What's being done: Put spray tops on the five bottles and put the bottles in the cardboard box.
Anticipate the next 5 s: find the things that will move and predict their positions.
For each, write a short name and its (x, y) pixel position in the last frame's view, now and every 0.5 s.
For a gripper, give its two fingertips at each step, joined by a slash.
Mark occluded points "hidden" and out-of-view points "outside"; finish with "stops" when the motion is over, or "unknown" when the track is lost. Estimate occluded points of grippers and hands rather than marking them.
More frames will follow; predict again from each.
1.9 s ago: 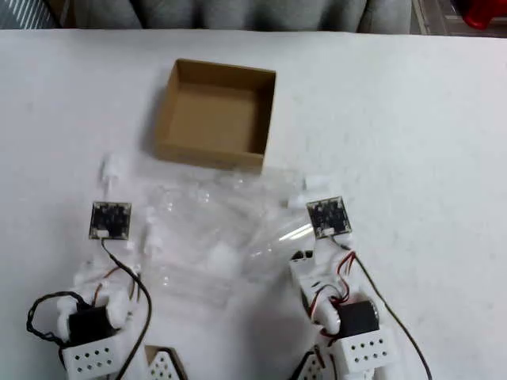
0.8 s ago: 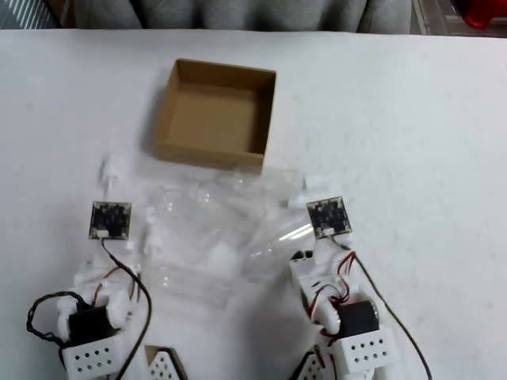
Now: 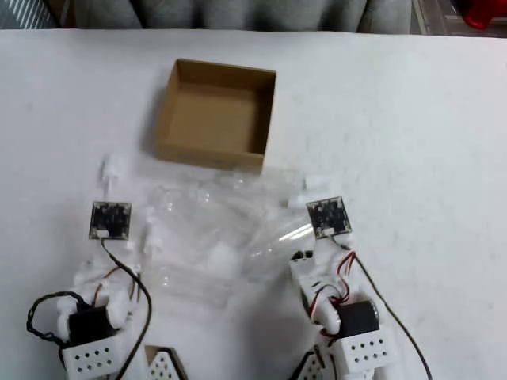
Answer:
clear plastic bottle: (260, 187) (260, 187) (260, 187) (260, 187) (260, 187) (260, 187) (260, 187) (262, 183) (331, 199) (417, 219) (439, 244)
clear plastic bottle: (287, 245) (287, 245) (288, 245) (288, 245) (288, 245) (288, 245) (290, 245) (294, 251) stops
left gripper: (116, 247)/(125, 247) (112, 245)/(121, 245) (128, 241)/(137, 243) (124, 241)/(133, 242) (120, 240)/(129, 241) (116, 240)/(126, 240) stops
right gripper: (299, 252)/(309, 251) (323, 233)/(332, 234) (353, 221)/(361, 222) (318, 213)/(324, 204) (282, 206)/(286, 185) (256, 203)/(257, 171) (268, 210)/(267, 172) (273, 202)/(273, 169) (334, 218)/(344, 190) (409, 242)/(432, 216) (426, 260)/(451, 237)

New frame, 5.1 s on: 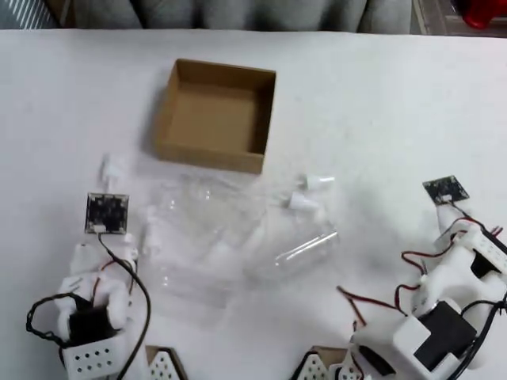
clear plastic bottle: (440, 249) (455, 236) (476, 223) hidden hidden hidden hidden hidden hidden hidden hidden
right gripper: (426, 264)/(452, 241) (440, 241)/(465, 221) (467, 226)/(490, 204) (476, 223)/(498, 201) (473, 229)/(495, 207) (478, 237)/(500, 215) (483, 231)/(505, 210) (483, 237)/(505, 216) (483, 239)/(505, 218) (476, 242)/(499, 222) (468, 248)/(491, 227)

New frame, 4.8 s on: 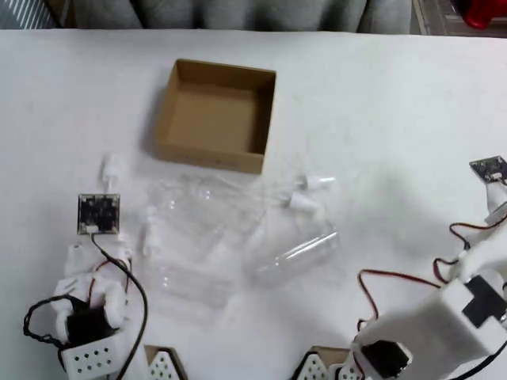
clear plastic bottle: hidden hidden hidden (414, 253) (399, 255) (385, 257) (378, 257) stops
clear plastic bottle: (189, 285) (189, 285) (189, 285) (189, 285) (189, 285) (189, 285) (189, 285) (189, 285) (185, 295) (181, 307) (177, 320)
clear plastic bottle: (189, 218) (189, 218) (189, 218) (189, 218) (189, 218) (189, 218) (192, 215) (198, 210) stops
white spray top: (153, 245) (153, 245) (153, 245) (153, 245) (153, 245) (153, 245) (152, 246) (151, 247) (147, 249) (143, 252) (139, 255)
left gripper: (108, 240)/(117, 240) (108, 240)/(117, 240) (108, 240)/(117, 240) (108, 240)/(117, 240) (110, 232)/(129, 228) (112, 225)/(140, 217) (119, 224)/(152, 214) (127, 227)/(164, 216) (126, 227)/(165, 216) (123, 227)/(163, 214) (119, 227)/(161, 212)
right gripper: (467, 247)/(490, 226) (469, 249)/(493, 228) (471, 236)/(494, 215) (396, 239)/(426, 226) (380, 239)/(412, 230) (364, 240)/(397, 234) (357, 239)/(390, 235) stops

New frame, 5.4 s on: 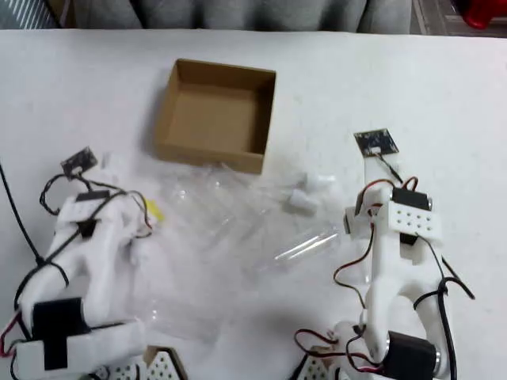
clear plastic bottle: (376, 256) (372, 256) (385, 238) (345, 202) (292, 190) (249, 197) (221, 206) (216, 211) stops
white spray top: (142, 226) (139, 222) (159, 182) (160, 149) (145, 138) (134, 127) (120, 117) (90, 118) (104, 125) (112, 126) (123, 126)
left gripper: (125, 230)/(163, 218) (132, 226)/(151, 216) (155, 186)/(174, 179) (153, 151)/(176, 146) (137, 140)/(160, 132) (129, 130)/(149, 120) (115, 121)/(133, 104) (88, 125)/(102, 101) (104, 134)/(120, 109) (111, 135)/(128, 113) (121, 133)/(138, 112)
right gripper: (355, 238)/(388, 234) (350, 240)/(383, 235) (366, 219)/(400, 215) (324, 185)/(361, 178) (268, 179)/(306, 166) (228, 192)/(264, 172) (195, 215)/(227, 190) (191, 222)/(221, 198) (190, 226)/(220, 200) (191, 228)/(220, 202) (189, 230)/(218, 204)

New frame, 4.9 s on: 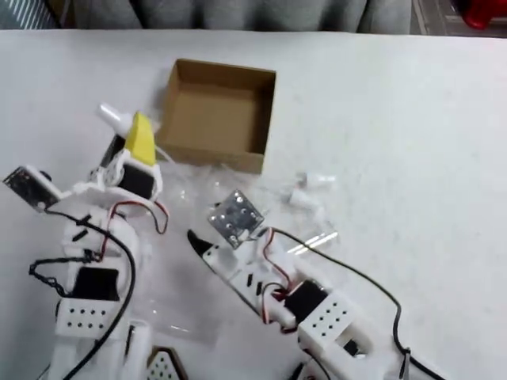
clear plastic bottle: (215, 214) (215, 214) (215, 214) (215, 214) (218, 215) (222, 215) (226, 215) (233, 215) (237, 226) (228, 230) (222, 228)
white spray top: (124, 125) (120, 129) (133, 137) (167, 151) (180, 162) (193, 173) (205, 180) (212, 172) (214, 182) (224, 192) (215, 192)
left gripper: (121, 132)/(139, 112) (118, 136)/(136, 114) (130, 144)/(150, 124) (160, 155)/(184, 141) (163, 154)/(189, 142) (165, 153)/(195, 144) (158, 152)/(190, 142) (133, 149)/(160, 133) (160, 161)/(191, 149) (177, 169)/(211, 162) (147, 150)/(174, 135)
right gripper: (189, 230)/(218, 203) (189, 230)/(218, 204) (189, 230)/(218, 204) (189, 230)/(218, 204) (193, 227)/(222, 201) (196, 224)/(225, 199) (200, 219)/(228, 195) (203, 212)/(232, 187) (201, 220)/(231, 194) (200, 226)/(234, 198) (197, 229)/(226, 200)

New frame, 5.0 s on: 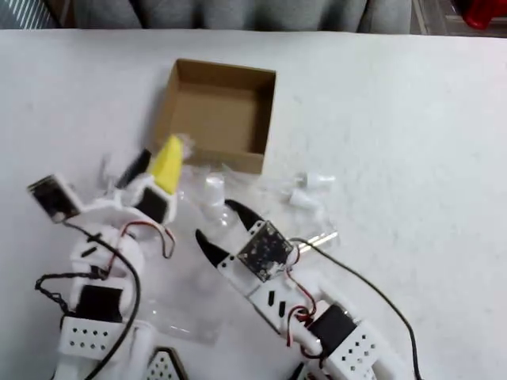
clear plastic bottle: (222, 228) (223, 235) (229, 238) (238, 228) (243, 224) (249, 217) (256, 200) (263, 182) (256, 172) (246, 163) (250, 168)
white spray top: (215, 192) (210, 200) (207, 203) (215, 198) (220, 195) (227, 187) (244, 160) (262, 132) (262, 119) (258, 109) (274, 133)
left gripper: (147, 150)/(174, 135) (143, 133)/(170, 118) (183, 156)/(217, 152) (192, 165)/(227, 164) (192, 167)/(228, 167) (192, 170)/(225, 169) (187, 169)/(208, 167) (183, 167)/(192, 165) (207, 181)/(211, 181) (237, 198)/(240, 201) (233, 195)/(236, 197)
right gripper: (197, 229)/(226, 200) (200, 235)/(224, 207) (205, 240)/(227, 211) (212, 230)/(236, 203) (216, 224)/(242, 198) (222, 214)/(249, 189) (229, 188)/(262, 166) (237, 161)/(275, 143) (233, 150)/(272, 135) (227, 142)/(266, 130) (234, 152)/(282, 142)

